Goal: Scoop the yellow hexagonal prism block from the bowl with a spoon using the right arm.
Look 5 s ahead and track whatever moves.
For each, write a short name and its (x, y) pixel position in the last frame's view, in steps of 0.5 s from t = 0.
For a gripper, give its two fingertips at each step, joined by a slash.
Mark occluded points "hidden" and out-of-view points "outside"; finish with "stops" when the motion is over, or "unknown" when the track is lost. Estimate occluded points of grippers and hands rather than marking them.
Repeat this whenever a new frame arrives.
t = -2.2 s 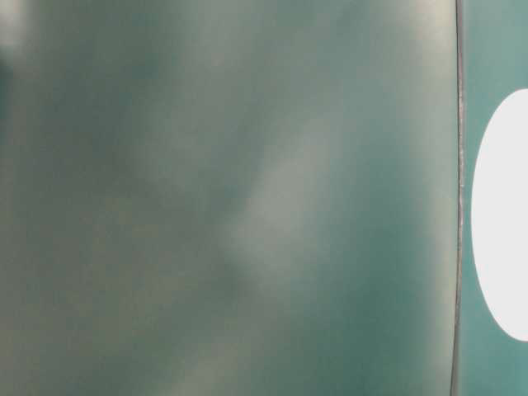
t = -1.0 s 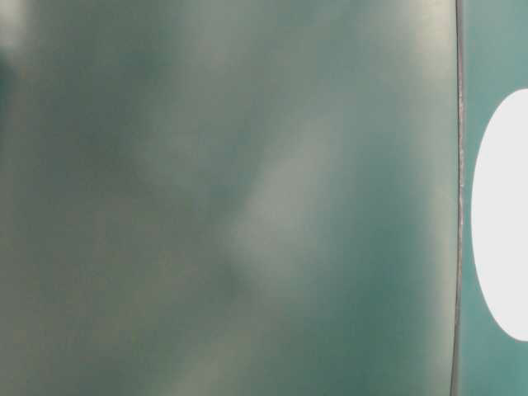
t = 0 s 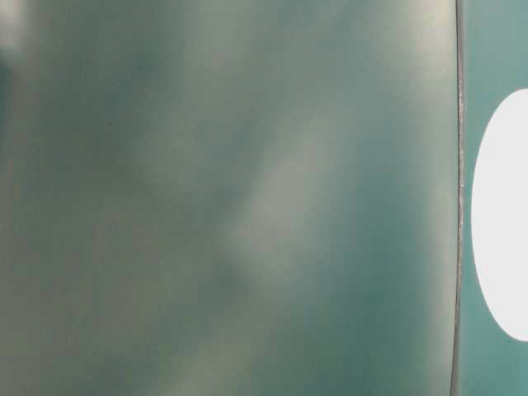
red plastic spoon: hidden hidden hidden hidden hidden hidden hidden (459, 86) (452, 111) (474, 116) (478, 102)
robot's right gripper: outside outside outside outside outside outside outside (420, 16)/(414, 38) (408, 84)/(412, 88) (443, 106)/(441, 103) (447, 99)/(442, 97)

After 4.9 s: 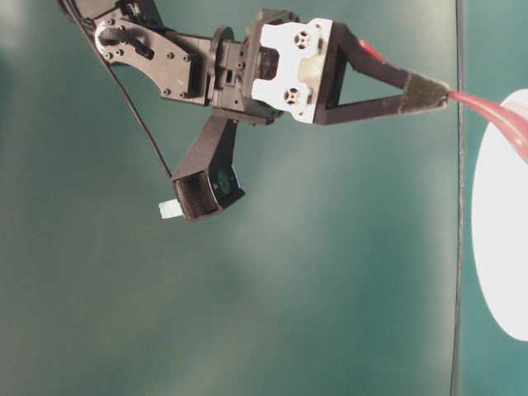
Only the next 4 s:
red plastic spoon: (476, 103) (486, 99) (492, 115) (496, 150) (491, 185) (480, 216) (413, 201) (345, 185) (290, 166)
yellow hexagonal block: hidden hidden hidden hidden hidden hidden hidden (350, 251) (289, 224)
robot's right gripper: (446, 99)/(441, 96) (472, 101)/(464, 99) (486, 123)/(475, 119) (498, 152)/(485, 148) (479, 204)/(468, 194) (461, 240)/(452, 225) (425, 207)/(421, 193) (317, 174)/(326, 165) (253, 143)/(268, 139)

